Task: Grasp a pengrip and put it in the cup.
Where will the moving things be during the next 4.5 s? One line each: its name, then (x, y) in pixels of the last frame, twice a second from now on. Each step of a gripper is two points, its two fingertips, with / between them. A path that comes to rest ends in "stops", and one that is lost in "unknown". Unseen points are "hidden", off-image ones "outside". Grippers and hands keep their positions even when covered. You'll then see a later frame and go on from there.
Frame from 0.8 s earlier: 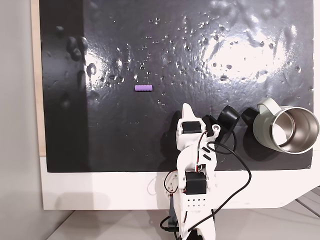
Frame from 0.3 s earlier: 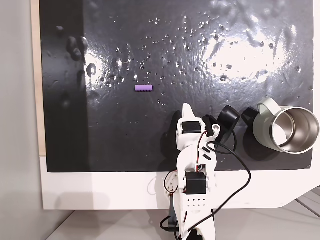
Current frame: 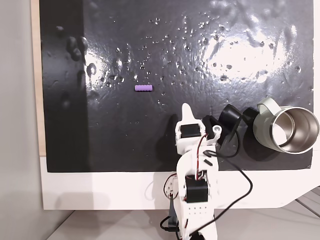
purple pen grip: (143, 88) (143, 88) hidden hidden hidden hidden hidden hidden (191, 66) (294, 112)
gripper: (188, 106)/(188, 106) (167, 113)/(167, 113) (145, 99)/(149, 74) (142, 98)/(148, 73) (141, 95)/(148, 73) (145, 100)/(150, 82) (145, 96)/(145, 95) (152, 77)/(152, 76) (192, 66)/(193, 66) (293, 110)/(294, 109)

